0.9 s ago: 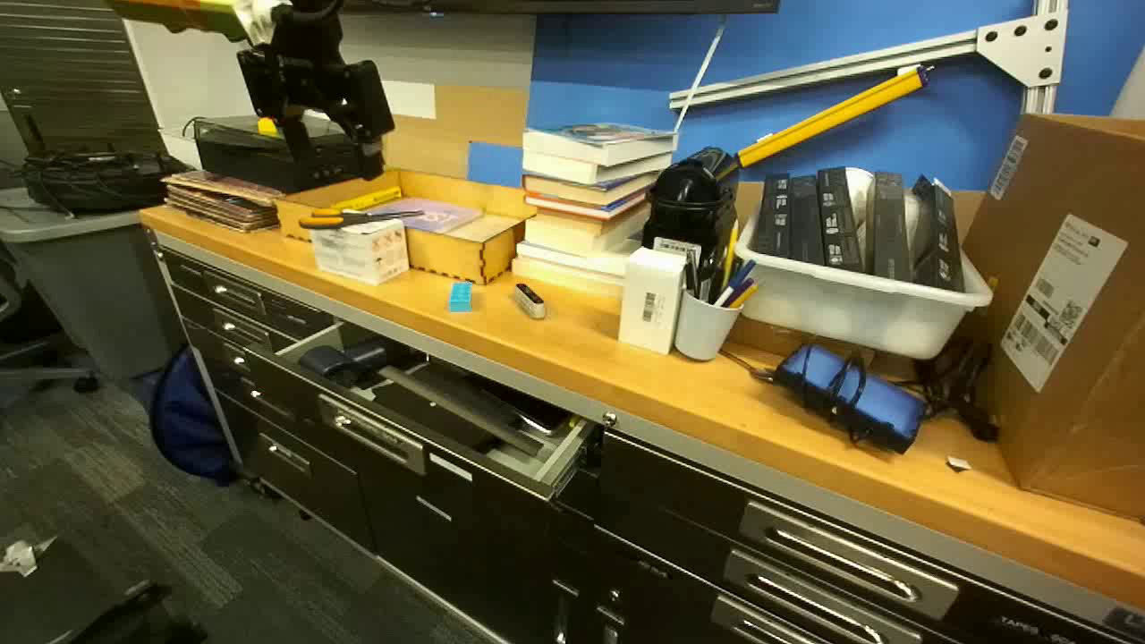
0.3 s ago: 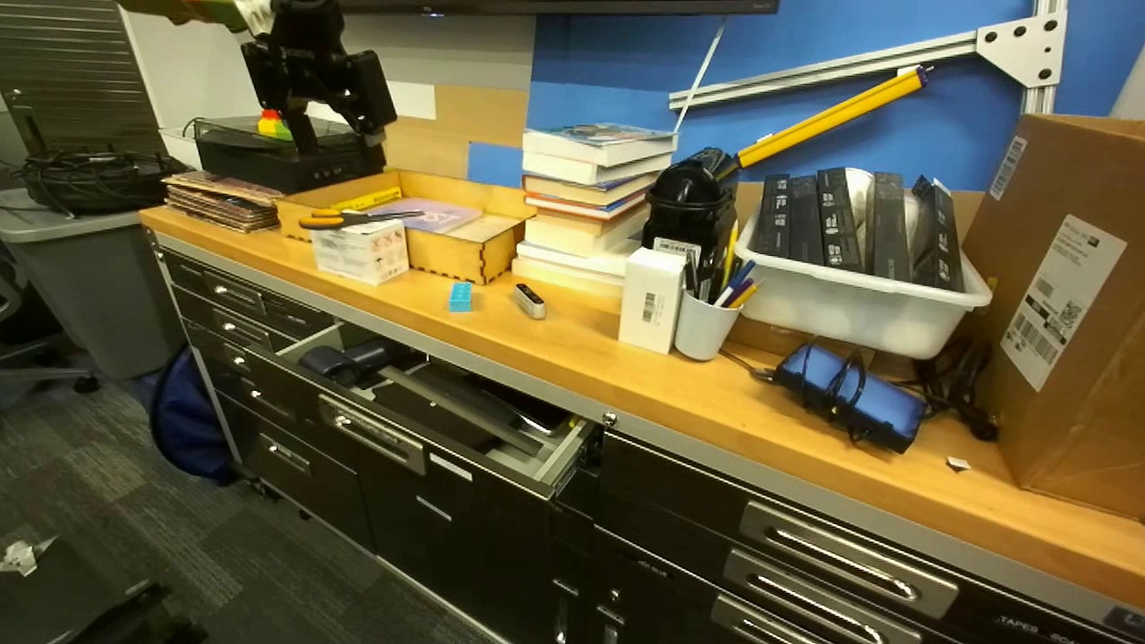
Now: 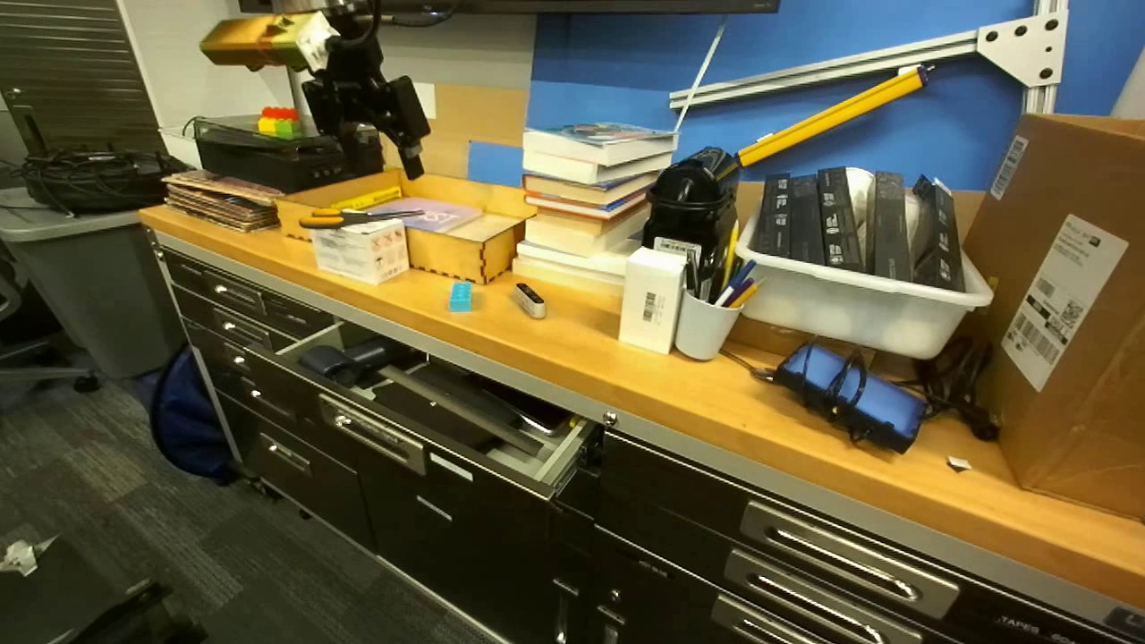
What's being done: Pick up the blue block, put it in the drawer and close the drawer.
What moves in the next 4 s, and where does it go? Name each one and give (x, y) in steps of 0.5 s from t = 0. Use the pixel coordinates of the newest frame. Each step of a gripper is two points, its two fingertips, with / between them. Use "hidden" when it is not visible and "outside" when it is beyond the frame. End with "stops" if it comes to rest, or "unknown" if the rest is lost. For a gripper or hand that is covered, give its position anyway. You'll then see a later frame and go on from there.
blue block: (460, 297) (460, 297) (460, 297) (459, 297) (447, 303) (413, 328) (394, 358) (423, 376) (453, 394)
gripper: (416, 177)/(364, 172) (464, 237)/(418, 234) (471, 293)/(426, 286) (473, 307)/(446, 302) (452, 313)/(434, 309) (416, 341)/(399, 337) (389, 372)/(372, 366) (399, 371)/(362, 355) (378, 436)/(342, 411)

